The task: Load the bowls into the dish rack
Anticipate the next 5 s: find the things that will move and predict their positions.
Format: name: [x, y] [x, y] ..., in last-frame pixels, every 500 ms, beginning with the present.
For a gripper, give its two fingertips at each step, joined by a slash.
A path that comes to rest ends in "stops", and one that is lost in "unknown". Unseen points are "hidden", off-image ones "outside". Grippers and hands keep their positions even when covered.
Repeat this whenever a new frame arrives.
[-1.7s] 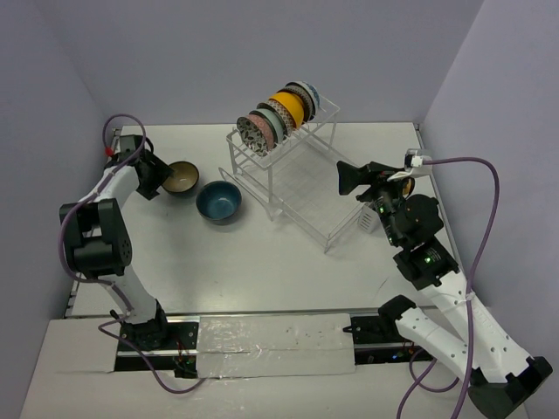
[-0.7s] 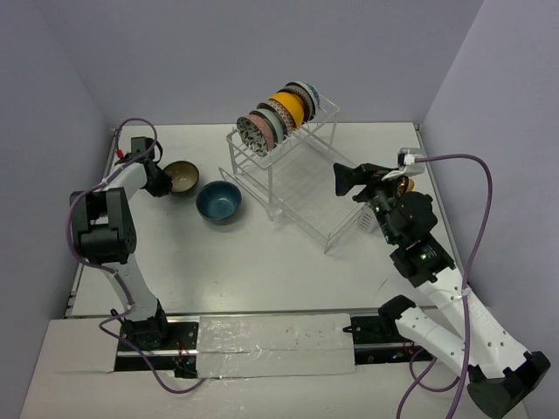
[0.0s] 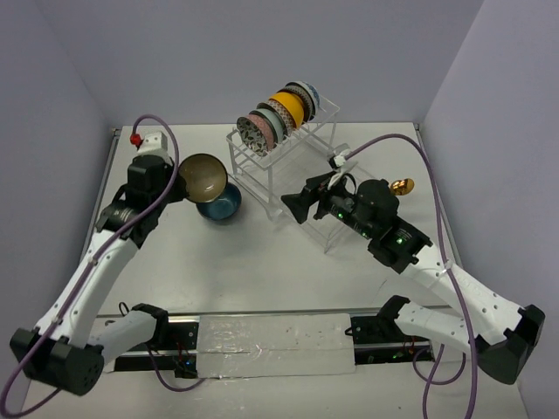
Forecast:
teal bowl with tan interior: [203, 178] [225, 192] [245, 196] [252, 195] [256, 195] [259, 195] [263, 194] [279, 198] [279, 194] [289, 192] hidden
robot's left gripper: [182, 181]/[184, 181] [207, 188]/[209, 188] [232, 186]/[234, 186] [237, 184]/[238, 185] [241, 183]/[243, 184] [245, 183]/[246, 184] [246, 182]/[248, 183] [260, 189]/[262, 190] [258, 184]/[260, 185] [253, 182]/[267, 185] [202, 171]/[229, 166]
robot's right gripper: [283, 196]/[307, 180] [260, 211]/[279, 191] [259, 213]/[277, 193] [258, 211]/[276, 193] [258, 205]/[275, 188] [261, 202]/[277, 186] [276, 199]/[296, 183] [290, 181]/[311, 173] [294, 184]/[307, 179] [300, 183]/[304, 182] [332, 177]/[336, 176]

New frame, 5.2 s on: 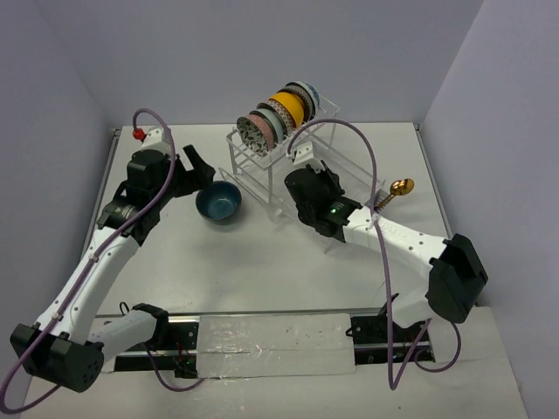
teal bowl with tan interior: hidden [311, 189] [318, 195] [317, 194] [314, 197] [313, 198] [308, 202] [304, 205] [303, 208] [309, 206] [314, 206]
robot's left gripper: [186, 177]/[213, 170] [174, 205]/[199, 194] [171, 205]/[195, 194] [169, 205]/[193, 193] [169, 206]/[191, 194] [168, 205]/[190, 193] [167, 205]/[189, 193] [179, 207]/[199, 194] stops
robot's right gripper: [335, 176]/[338, 175] [326, 178]/[328, 177] [322, 182]/[323, 180] [322, 182]/[322, 181] [316, 187]/[316, 186] [316, 193]/[317, 190] [312, 198]/[313, 195] [301, 202]/[302, 199] [298, 209]/[298, 204] [289, 220]/[290, 210] [293, 224]/[293, 212]

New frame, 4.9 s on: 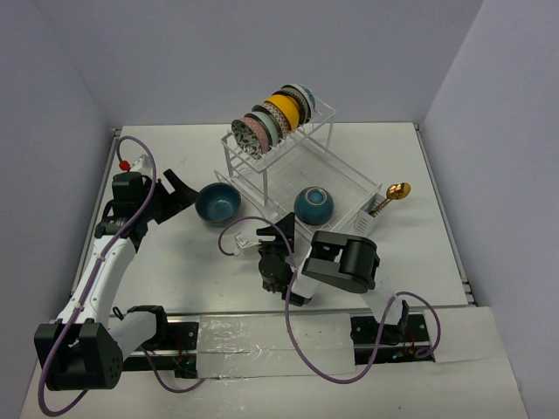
teal bowl with tan interior: [314, 206] [314, 206] [314, 206] [314, 207] [312, 202] [310, 193] [307, 184] [303, 175] stops
robot's left gripper: [179, 207]/[199, 195] [178, 207]/[198, 195] [173, 211]/[194, 197] [171, 213]/[192, 199] [171, 214]/[192, 201] [170, 214]/[192, 201] [169, 215]/[191, 202] [175, 223]/[196, 208] [186, 218]/[203, 206] [194, 212]/[205, 205] [198, 212]/[200, 211]
robot's right gripper: [292, 224]/[292, 212] [290, 215]/[297, 202] [285, 204]/[311, 191] [308, 207]/[326, 203] [316, 215]/[326, 214] [311, 210]/[319, 209] [302, 175]/[311, 176] [319, 166]/[341, 168] [340, 176]/[367, 179] [338, 181]/[366, 184] [338, 183]/[365, 185]

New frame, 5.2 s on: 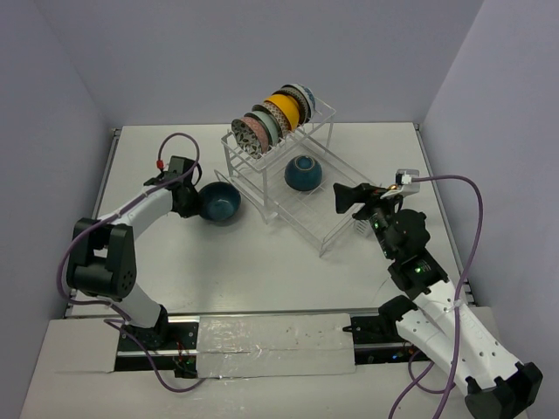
larger blue bowl: [218, 203] [215, 198] [232, 214] [240, 227] [245, 240] [262, 234] [288, 210] [315, 188] [317, 195] [314, 198] [310, 201]
robot's left gripper: [198, 212]/[200, 211] [191, 205]/[193, 204] [207, 214]/[209, 214] [214, 214]/[216, 214] [214, 202]/[214, 202] [206, 204]/[212, 203] [171, 201]/[198, 188] [160, 211]/[187, 197] [157, 211]/[183, 197] stops
robot's right gripper: [336, 183]/[364, 185] [308, 193]/[336, 187] [259, 200]/[285, 190] [255, 209]/[272, 203] [266, 224]/[266, 224] [281, 233]/[281, 233] [321, 192]/[321, 192] [330, 177]/[330, 177] [321, 186]/[321, 186] [315, 190]/[315, 190] [302, 208]/[302, 206]

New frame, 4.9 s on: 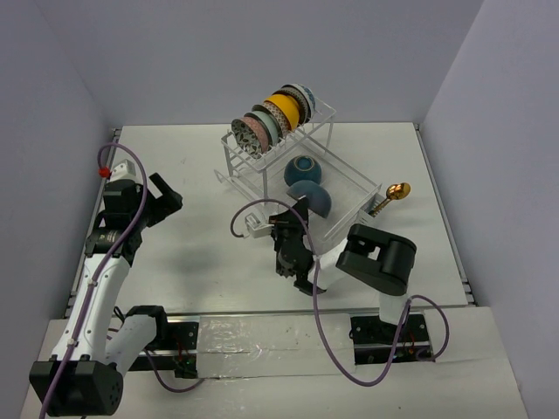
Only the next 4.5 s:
larger blue bowl: [309, 199] [311, 204] [314, 208] stops
robot's left gripper: [154, 211]/[180, 197] [154, 212]/[179, 197] [154, 213]/[180, 198] [155, 213]/[180, 198] [155, 213]/[180, 198] [153, 214]/[178, 198] [146, 197]/[171, 181] [97, 160]/[130, 142] [68, 172]/[105, 153] [78, 175]/[114, 156]
robot's right gripper: [304, 200]/[304, 199] [300, 218]/[300, 213] [296, 226]/[296, 214] [296, 230]/[296, 216] [299, 215]/[313, 202] [324, 177]/[356, 174] [372, 141]/[411, 148] [444, 151]/[482, 169] [474, 184]/[511, 200] [464, 186]/[503, 201]

